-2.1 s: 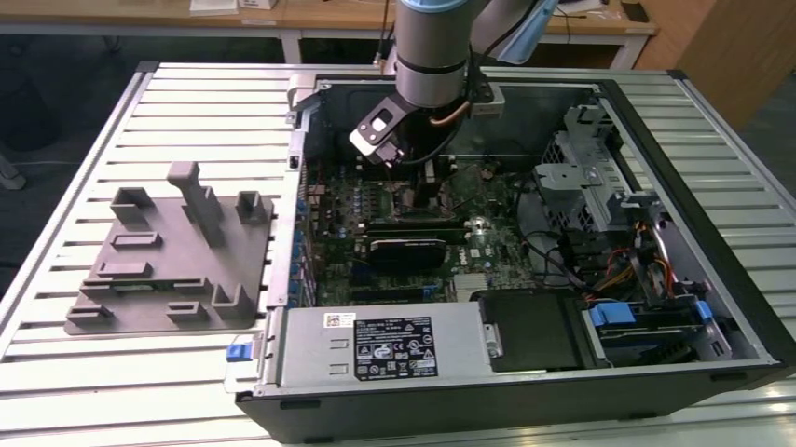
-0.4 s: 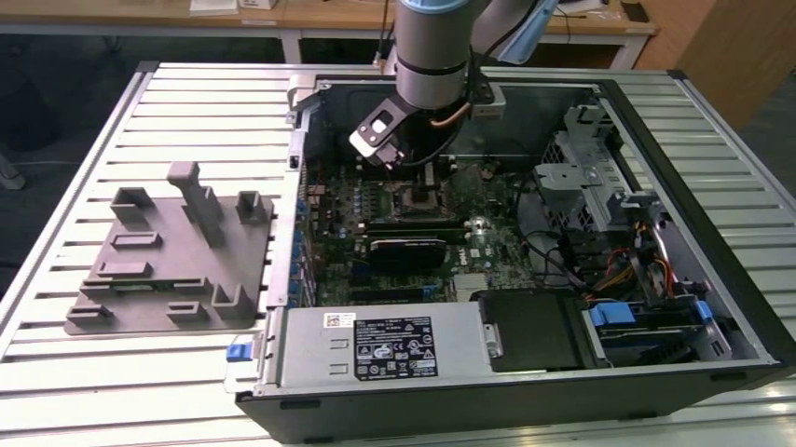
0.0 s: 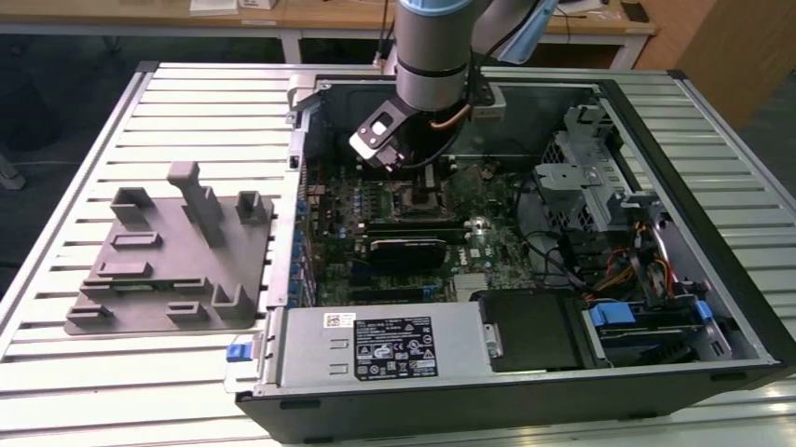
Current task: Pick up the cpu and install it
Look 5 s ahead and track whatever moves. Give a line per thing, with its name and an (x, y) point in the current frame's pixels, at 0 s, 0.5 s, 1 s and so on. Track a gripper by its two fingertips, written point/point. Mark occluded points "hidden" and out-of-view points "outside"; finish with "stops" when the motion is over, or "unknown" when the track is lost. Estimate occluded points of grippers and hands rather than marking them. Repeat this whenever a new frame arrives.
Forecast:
gripper: (418, 204)/(418, 204) (418, 205)/(418, 205) (418, 205)/(418, 204) (418, 204)/(418, 204) (419, 201)/(419, 201) (420, 196)/(420, 195) (421, 189)/(421, 189) (422, 183)/(422, 182) stops

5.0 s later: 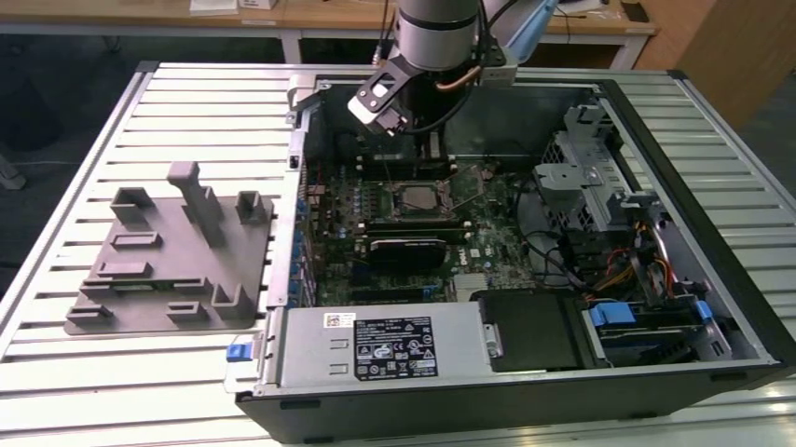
gripper: (422, 181)/(422, 181) (423, 179)/(423, 179) (423, 178)/(423, 178) (423, 178)/(423, 178) (426, 178)/(426, 178) (429, 178)/(429, 178) (432, 178)/(432, 178) (435, 178)/(435, 178) (439, 178)/(439, 178) (444, 178)/(444, 178) (449, 178)/(449, 178)

